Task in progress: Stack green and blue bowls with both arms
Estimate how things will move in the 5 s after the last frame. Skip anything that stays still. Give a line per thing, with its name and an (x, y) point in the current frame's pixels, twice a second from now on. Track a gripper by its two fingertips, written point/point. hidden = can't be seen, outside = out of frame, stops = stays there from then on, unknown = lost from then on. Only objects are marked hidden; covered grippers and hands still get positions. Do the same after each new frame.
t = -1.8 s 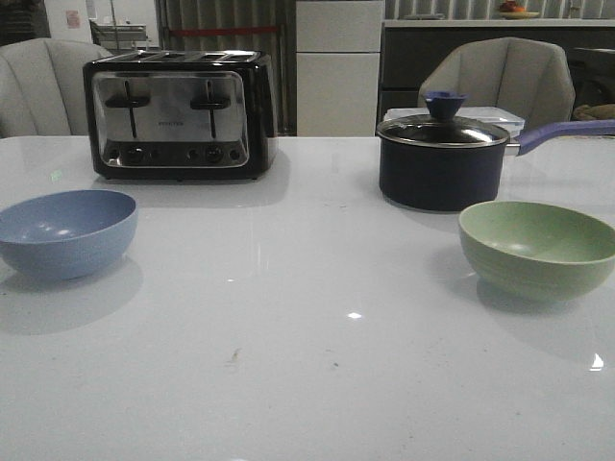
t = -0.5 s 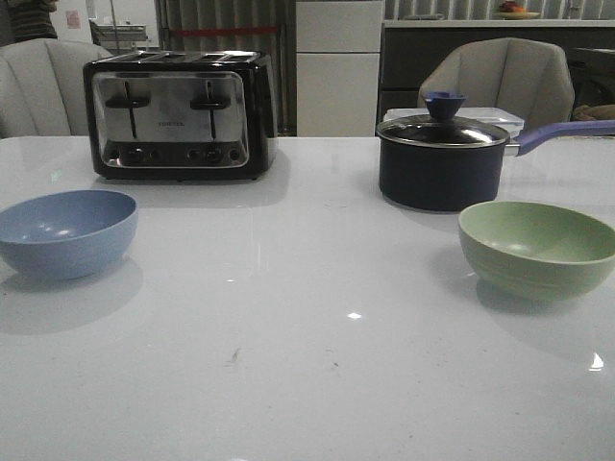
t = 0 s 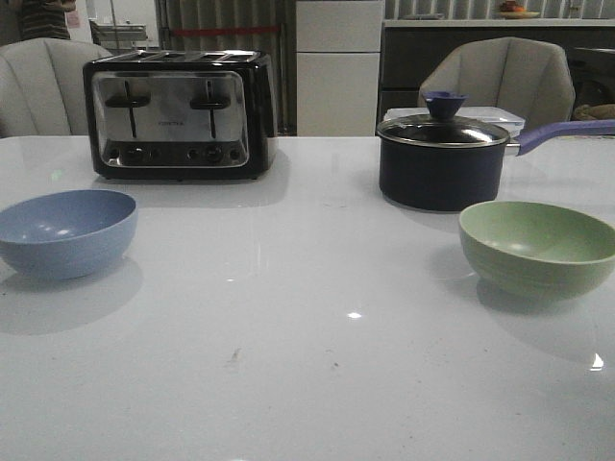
green bowl: (538, 251) (538, 251) (538, 251) (538, 251) (537, 247) (517, 205) (397, 241) (320, 292) (320, 299) stops
robot's right gripper: outside outside outside (593, 212)/outside (579, 257)/outside (584, 220)/(607, 219) (416, 206)/(437, 205) (371, 291)/(391, 288) (362, 205)/(410, 199) (504, 129)/(563, 121) outside

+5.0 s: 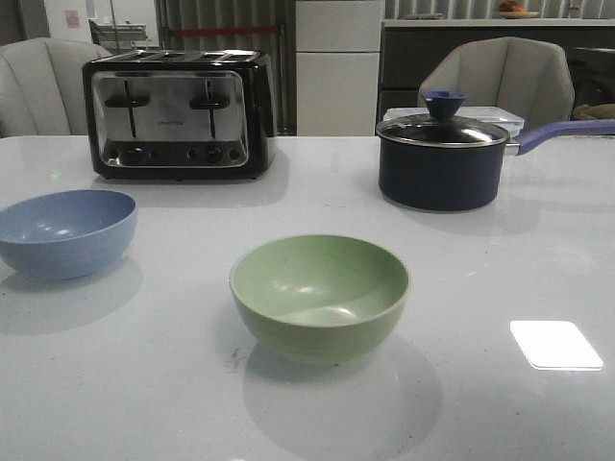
blue bowl: (64, 234) (64, 234) (64, 234) (64, 234) (66, 220) (201, 173) (297, 208) (321, 259) (319, 270) stops
robot's left gripper: outside outside outside outside/(32, 243) (4, 224)/(19, 223) (119, 136)/(131, 135) (269, 197)/(281, 197) (266, 246)/(291, 250) (228, 143)/(268, 145) (2, 21)/(37, 20) outside

